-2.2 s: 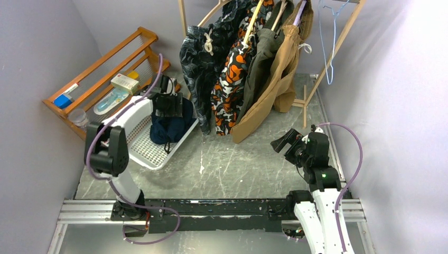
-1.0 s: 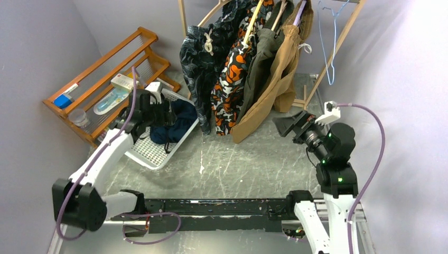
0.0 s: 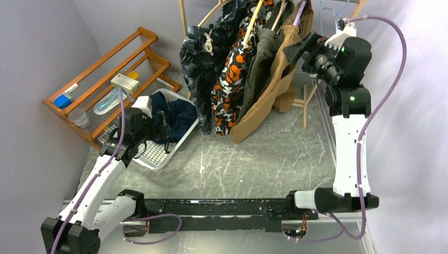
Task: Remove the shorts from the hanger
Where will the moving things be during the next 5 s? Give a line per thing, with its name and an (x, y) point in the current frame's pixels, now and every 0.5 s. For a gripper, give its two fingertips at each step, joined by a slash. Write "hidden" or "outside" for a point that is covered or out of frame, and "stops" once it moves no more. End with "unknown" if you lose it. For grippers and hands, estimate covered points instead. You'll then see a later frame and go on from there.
tan shorts: (277, 79) (279, 79) (280, 79) (281, 79) (284, 78) (287, 77) (290, 80) (290, 86) (289, 101) (282, 122) (261, 139)
lilac plastic hanger: (299, 15) (300, 15) (302, 14) (303, 13) (306, 13) (310, 13) (314, 19) (309, 35) (308, 61) (282, 101) (250, 122)
robot's right gripper: (285, 48)/(303, 54) (273, 36)/(290, 41) (287, 41)/(304, 46) (292, 41)/(300, 43) (297, 41)/(299, 41) (302, 35)/(305, 36) (306, 43)/(308, 43) (302, 58)/(304, 59) (302, 82)/(305, 83) (285, 132)/(287, 132) (258, 151)/(259, 151)

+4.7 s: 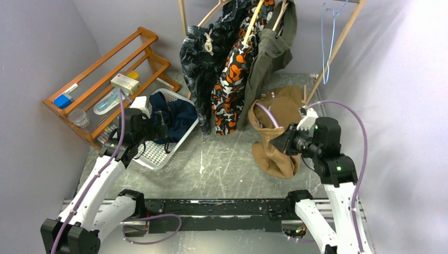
tan shorts: (278, 131) (252, 144) (244, 149) (240, 154) (237, 159) stops
lilac plastic hanger: (269, 117) (240, 124) (233, 129) (229, 134) (225, 139) (225, 139) (224, 138) (221, 140) (222, 138) (223, 137) (225, 136)
robot's left gripper: (145, 129)/(166, 127) (155, 126)/(173, 123) (156, 118)/(173, 116) (188, 135)/(201, 135) (201, 144)/(212, 143) (196, 134)/(210, 131) (195, 131)/(199, 130) (184, 128)/(184, 128) (183, 135)/(184, 135) stops
robot's right gripper: (271, 141)/(273, 141) (258, 154)/(258, 153) (252, 152)/(252, 151) (242, 161)/(243, 160) (243, 161)/(244, 159) (243, 160)/(243, 159) (244, 162)/(244, 161) (246, 165)/(247, 164) (248, 166)/(249, 164) stops

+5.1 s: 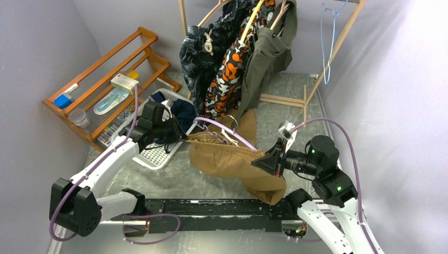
tan shorts: (237, 159) (237, 158) (237, 158) (237, 158) (237, 159) (236, 160) (236, 159) (233, 147) (233, 153) (233, 158) (233, 158)
lilac plastic hanger: (225, 134) (226, 129) (226, 125) (225, 124) (217, 122) (206, 119) (190, 116) (168, 118) (172, 118) (176, 119) (200, 124)
robot's left gripper: (186, 138)/(187, 138) (190, 144)/(202, 143) (209, 133)/(218, 129) (236, 132)/(243, 128) (241, 128)/(242, 127) (228, 130)/(229, 130) (213, 123)/(213, 122) (187, 120)/(188, 120) (188, 123)/(188, 123) (198, 123)/(199, 123) (222, 129)/(222, 128)
robot's right gripper: (252, 161)/(253, 160) (245, 150)/(246, 149) (242, 148)/(243, 147) (242, 151)/(243, 150) (242, 154)/(242, 153) (243, 155)/(243, 155) (247, 150)/(247, 150) (237, 113)/(237, 113) (246, 148)/(251, 147) (242, 146)/(252, 138) (232, 159)/(234, 150)

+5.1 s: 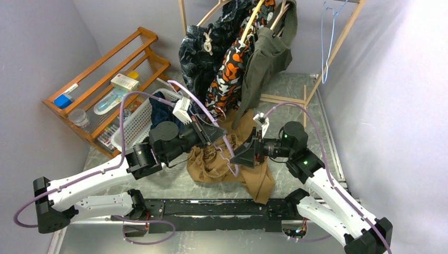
lilac plastic hanger: (207, 126) (211, 133) (229, 146) (245, 146) (267, 145) (286, 138) (279, 102) (278, 78) (293, 68) (298, 49) (304, 39)
robot's left gripper: (225, 130)/(226, 130) (225, 130)/(226, 130) (220, 133)/(229, 133) (217, 136)/(226, 138) (208, 134)/(218, 134) (211, 137)/(222, 136) (211, 139)/(224, 137) (220, 138)/(234, 139) stops
robot's right gripper: (230, 160)/(232, 153) (231, 167)/(231, 167) (237, 174)/(237, 174) (248, 175)/(249, 175) (269, 184)/(269, 183) (276, 166)/(276, 165) (259, 125)/(260, 125) (250, 105)/(251, 106) (271, 86)/(272, 87) (279, 72)/(280, 72) (288, 54)/(289, 54)

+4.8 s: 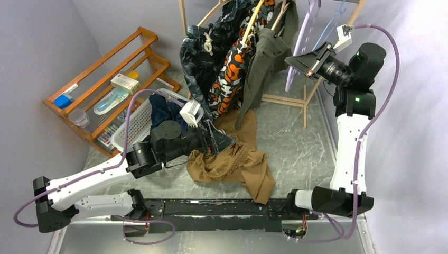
robot's left gripper: (221, 137)/(234, 140) (220, 139)/(234, 141) (221, 139)/(235, 141) (221, 140)/(235, 142) (219, 141)/(233, 143) (210, 149)/(228, 147) (198, 170)/(215, 163) (213, 172)/(226, 167) (222, 157)/(235, 150) (236, 142)/(252, 137) (232, 153)/(247, 153)
robot's right gripper: (286, 60)/(287, 60) (292, 46)/(292, 46) (293, 44)/(293, 45) (291, 47)/(295, 54) (287, 81)/(298, 85) (270, 134)/(278, 140) (253, 150)/(262, 156) (246, 149)/(250, 149) (249, 173)/(249, 173) (252, 172)/(252, 172) (259, 157)/(259, 158)

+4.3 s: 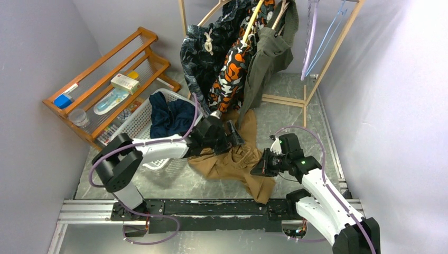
tan shorts: (234, 156) (229, 159) (224, 161) (219, 164) (201, 144) (178, 119) (160, 109) (153, 93) (160, 122) (163, 129) (162, 131)
robot's left gripper: (229, 149)/(244, 143) (231, 152)/(249, 149) (230, 162)/(230, 162) (203, 152)/(203, 152) (189, 125)/(190, 125) (152, 87)/(153, 87) (121, 64)/(123, 64) (132, 48)/(134, 48) (142, 96)/(143, 96) (167, 116)/(168, 116) (163, 123)/(178, 120)
robot's right gripper: (251, 172)/(251, 173) (256, 164)/(257, 164) (267, 149)/(267, 150) (273, 146)/(273, 146) (272, 147)/(273, 147) (271, 147)/(272, 147) (269, 146)/(269, 147) stops

